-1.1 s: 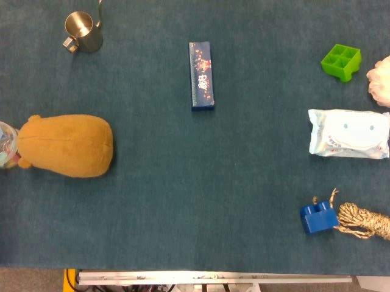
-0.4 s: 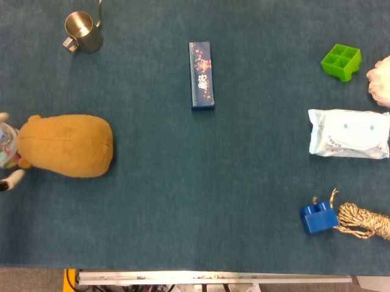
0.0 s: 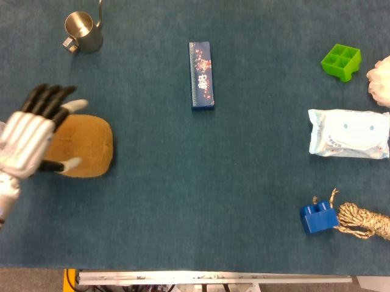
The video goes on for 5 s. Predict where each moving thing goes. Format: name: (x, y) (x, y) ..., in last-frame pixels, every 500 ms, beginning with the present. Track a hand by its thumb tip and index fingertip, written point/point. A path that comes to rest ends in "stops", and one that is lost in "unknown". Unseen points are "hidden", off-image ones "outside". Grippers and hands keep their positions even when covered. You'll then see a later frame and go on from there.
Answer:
five-fingered robot hand: (80, 161)/(87, 103) (136, 147)/(136, 98) (139, 161)/(138, 115) (140, 169)/(138, 125) (160, 178)/(161, 132) (147, 173)/(146, 126) (157, 183)/(158, 136) (145, 174)/(145, 126) (150, 180)/(149, 134) (153, 185)/(154, 136) (146, 180)/(147, 127)

